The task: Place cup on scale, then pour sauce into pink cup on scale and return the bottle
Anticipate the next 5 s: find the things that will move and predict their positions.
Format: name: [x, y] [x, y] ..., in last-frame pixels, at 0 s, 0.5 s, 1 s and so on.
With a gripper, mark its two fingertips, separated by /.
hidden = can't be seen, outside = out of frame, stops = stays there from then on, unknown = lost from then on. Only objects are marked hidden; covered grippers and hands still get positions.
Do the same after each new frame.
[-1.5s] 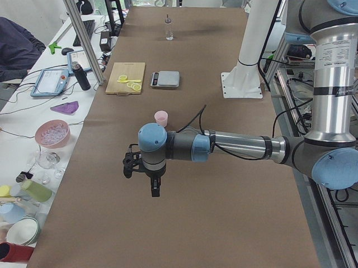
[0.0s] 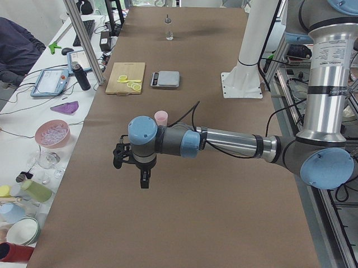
pink cup: [161, 119] [161, 119] [161, 119] [161, 119] [161, 119] [161, 119] [161, 119] [160, 114] [157, 102] [157, 88] [160, 82]
robot's left gripper: [146, 185]/[148, 164] [131, 167]/[137, 147] [130, 145]/[140, 129] [141, 134]/[147, 120] [154, 122]/[158, 110] [159, 123]/[161, 116] [158, 125]/[160, 119] [159, 119]/[159, 119] [155, 105]/[155, 105] [158, 89]/[158, 89] [163, 78]/[163, 78]

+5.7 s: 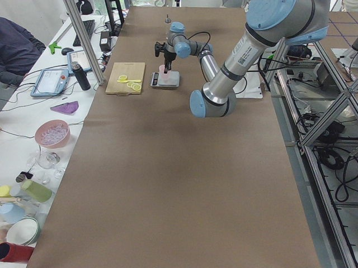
robot's left gripper: [165, 74]/[165, 74] [165, 73]/[165, 73] [165, 73]/[165, 73] [166, 73]/[166, 73] [166, 73]/[166, 73] [166, 74]/[166, 71] [163, 72]/[165, 63] [157, 81]/[161, 71] [145, 104]/[152, 94] [144, 137]/[151, 125] [145, 157]/[154, 144]
robot's right gripper: outside outside outside outside outside outside outside [175, 4]/outside [178, 9]/[177, 4] [180, 14]/[180, 7] [177, 18]/[177, 11]

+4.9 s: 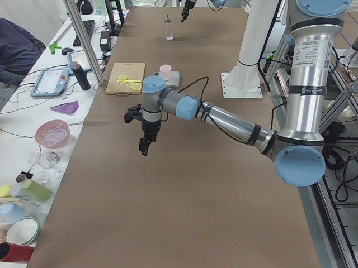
robot's right gripper: [178, 17]/[178, 10] [173, 23]/[174, 16] [170, 27]/[171, 20] [166, 33]/[167, 27] [165, 33]/[166, 26] [164, 33]/[165, 26] stops

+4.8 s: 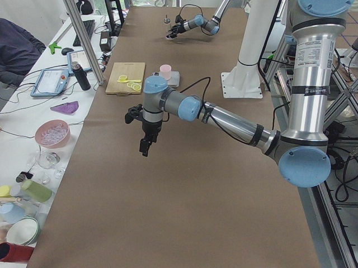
clear sauce bottle with metal spout: [168, 28] [167, 28] [166, 28] [165, 30] [163, 31] [164, 33] [165, 35] [166, 39] [167, 42] stops
robot's left gripper: [145, 156]/[154, 143] [148, 159]/[156, 145] [150, 178]/[158, 161] [155, 192]/[164, 174] [158, 195]/[166, 177] [164, 200]/[171, 181] [167, 203]/[174, 183] [170, 207]/[176, 187] [171, 210]/[177, 190] [172, 211]/[178, 191] [175, 213]/[180, 193]
robot's right gripper: [163, 32]/[163, 27] [162, 31]/[163, 26] [161, 32]/[162, 27] [160, 33]/[161, 27] [158, 36]/[158, 30] [158, 37]/[157, 29] [161, 38]/[160, 29] [163, 43]/[162, 34] stops

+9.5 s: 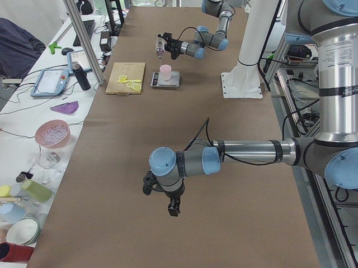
clear sauce bottle with metal spout: [160, 46] [161, 43] [163, 40] [164, 36] [165, 32] [166, 29] [166, 30] [166, 32] [166, 35] stops
robot's left gripper: [178, 212]/[182, 191] [176, 209]/[181, 189] [176, 208]/[180, 187] [174, 205]/[179, 185] [173, 201]/[178, 181] [172, 197]/[177, 177] [170, 194]/[176, 174] stops
robot's right gripper: [156, 41]/[155, 34] [156, 41]/[156, 33] [158, 42]/[158, 33] [162, 36]/[162, 27] [164, 30]/[164, 20] [165, 31]/[164, 21] [164, 34]/[163, 26] [163, 40]/[162, 33] [163, 41]/[162, 37] stops

